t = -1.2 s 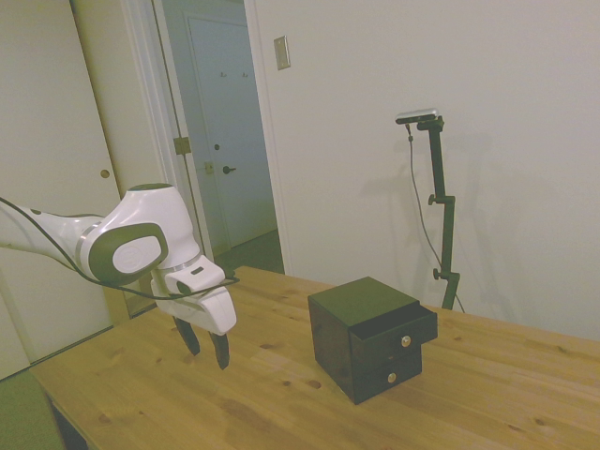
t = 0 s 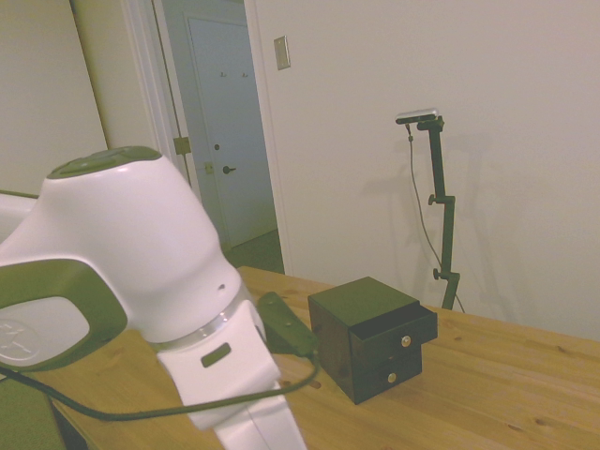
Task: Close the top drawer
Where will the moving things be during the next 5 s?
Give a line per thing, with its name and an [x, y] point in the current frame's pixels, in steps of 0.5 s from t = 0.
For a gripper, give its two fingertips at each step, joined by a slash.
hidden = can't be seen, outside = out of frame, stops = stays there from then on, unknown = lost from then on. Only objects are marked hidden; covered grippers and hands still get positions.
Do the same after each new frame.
black top drawer with gold knob: [378, 326] hidden [378, 326] [378, 326] [378, 326] [378, 326] [378, 326] [378, 326] [378, 326] [376, 324] [367, 317]
robot gripper: outside [419, 442]/[492, 448] [434, 409]/[498, 448] [424, 386]/[479, 430] [406, 369]/[454, 406] [390, 353]/[432, 384] [383, 345]/[422, 374] [378, 338]/[416, 366] [380, 331]/[416, 356] [374, 325]/[409, 350] [364, 317]/[397, 341]

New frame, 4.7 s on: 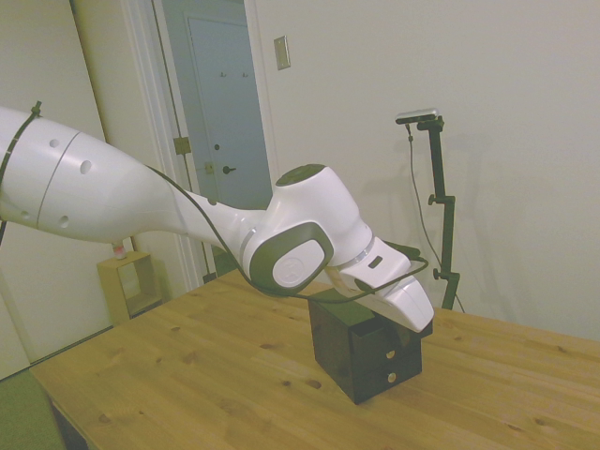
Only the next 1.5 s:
black top drawer with gold knob: [374, 323] [363, 313] stops
robot gripper: [370, 323]/[405, 347] [359, 314]/[392, 337] [352, 323]/[385, 348] [306, 347]/[335, 378]

